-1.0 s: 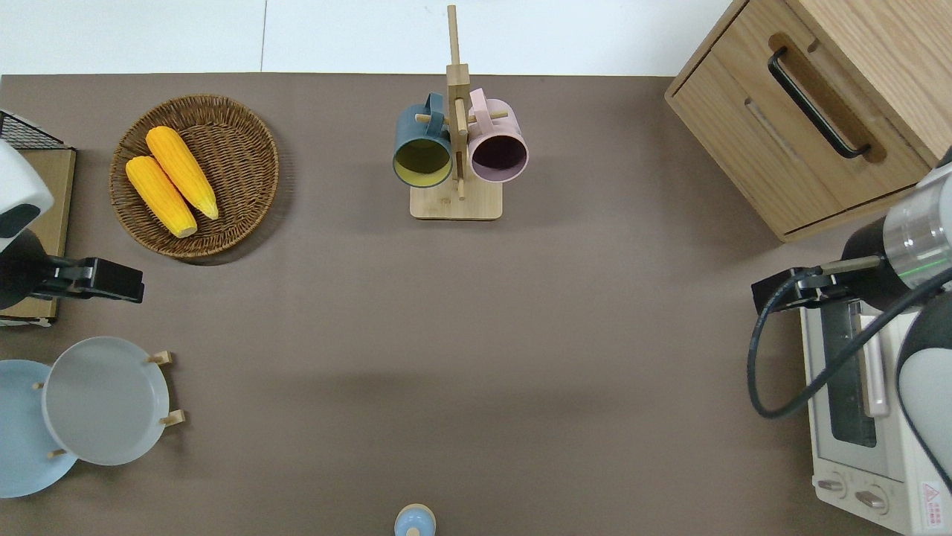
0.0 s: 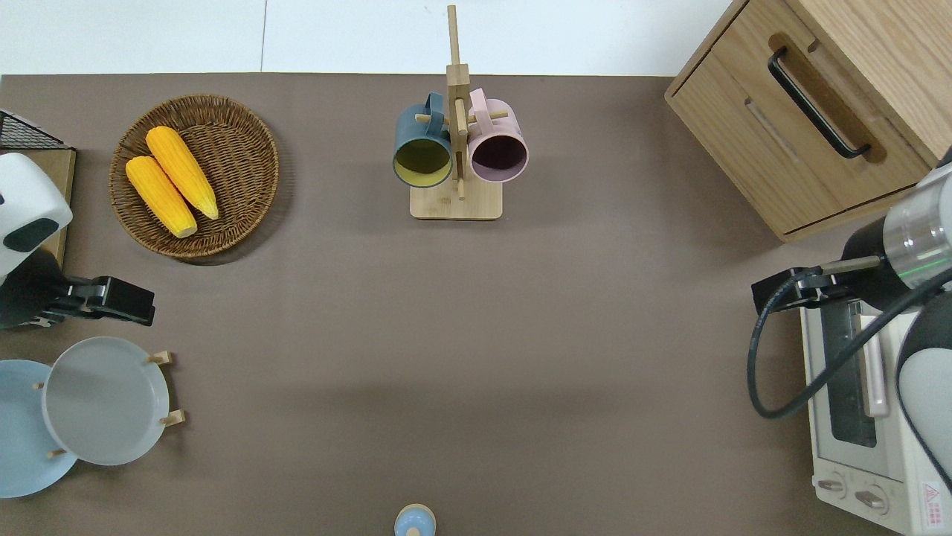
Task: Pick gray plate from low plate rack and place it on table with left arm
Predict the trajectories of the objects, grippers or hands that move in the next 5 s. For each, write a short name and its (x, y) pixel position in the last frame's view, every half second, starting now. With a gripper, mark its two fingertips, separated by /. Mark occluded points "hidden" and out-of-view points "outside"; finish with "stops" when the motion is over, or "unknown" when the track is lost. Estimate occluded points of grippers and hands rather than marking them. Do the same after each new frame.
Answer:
gray plate: (106, 400) (106, 400) (106, 400) (106, 400) (106, 400) (106, 401) (97, 402) (104, 399) (185, 395) (271, 393) (290, 393)
left gripper: (153, 301)/(153, 316) (159, 361)/(159, 367) (118, 363)/(121, 368) (70, 383)/(76, 383) (88, 390)/(92, 393) (75, 392)/(77, 396) (63, 392)/(64, 396) (64, 388)/(65, 392) (144, 381)/(145, 385) (231, 382)/(234, 385) (250, 383)/(253, 386)

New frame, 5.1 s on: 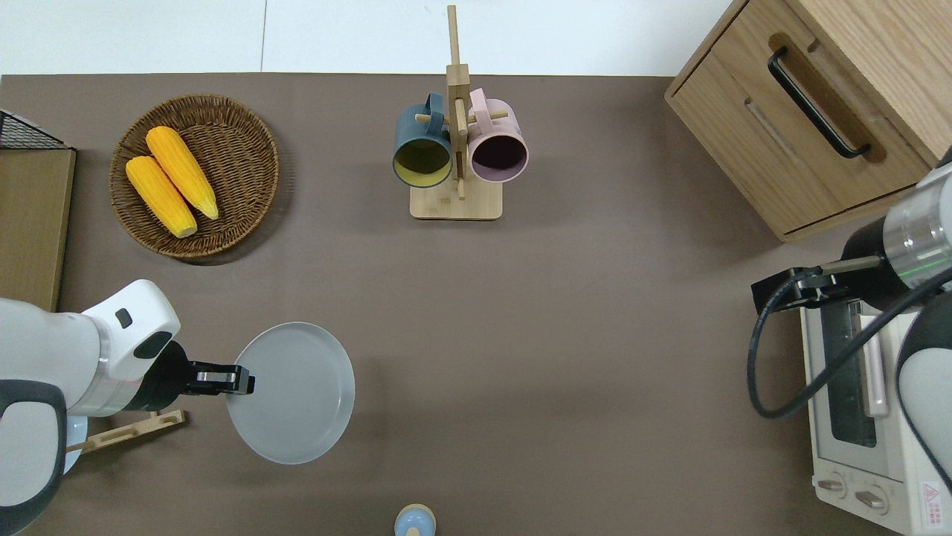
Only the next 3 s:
gray plate: (292, 393) (313, 398) (324, 400) (333, 400) stops
left gripper: (251, 383)/(254, 386) (276, 388)/(279, 391) (276, 389)/(281, 392) (270, 390)/(277, 392) (240, 371)/(246, 374) (209, 350)/(213, 355) (178, 329)/(180, 337)

